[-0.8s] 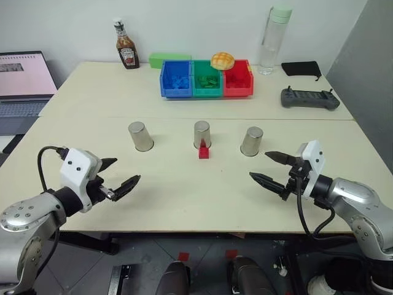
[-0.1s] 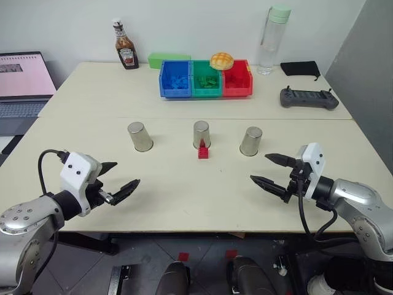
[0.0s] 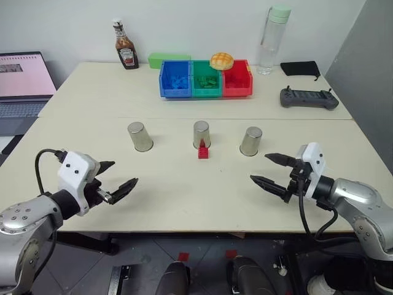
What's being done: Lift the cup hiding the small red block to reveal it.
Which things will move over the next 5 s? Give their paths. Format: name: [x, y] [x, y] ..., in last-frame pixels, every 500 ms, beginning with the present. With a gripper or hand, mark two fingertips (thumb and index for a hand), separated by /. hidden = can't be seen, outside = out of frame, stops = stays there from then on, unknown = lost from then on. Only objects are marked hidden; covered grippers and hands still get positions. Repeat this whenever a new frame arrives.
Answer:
steel cup: [201, 135] [201, 135] [200, 135] [199, 132] [164, 137] [142, 142] [142, 142] [142, 142] [144, 141] [145, 141] [131, 142]
steel cup: [141, 136] [141, 136] [141, 136] [141, 136] [176, 138] [199, 140] stops
left gripper: [115, 162]/[138, 178] [117, 159]/[140, 175] [121, 157]/[144, 174] [125, 157]/[147, 174] [127, 157]/[148, 175] [123, 156]/[145, 172] [114, 150]/[136, 162] [125, 135]/[146, 145] [133, 133]/[153, 143] [140, 131]/[158, 141] [127, 133]/[145, 143]
right gripper: [265, 155]/[250, 176] [262, 157]/[249, 179] [260, 161]/[248, 183] [260, 164]/[248, 187] [259, 166]/[248, 188] [249, 160]/[238, 184] [235, 153]/[225, 177] [215, 153]/[208, 181] [212, 153]/[205, 182] [210, 153]/[203, 183] [209, 151]/[202, 181]
hand on the left: outside outside [203, 141]/[189, 135] [204, 139]/[190, 132] [169, 144]/[154, 135] [221, 93]/[206, 79] outside outside outside outside outside
hand on the right: outside outside outside [141, 131]/[128, 128] [176, 132]/[163, 132] [261, 60]/[248, 71] outside outside outside outside outside

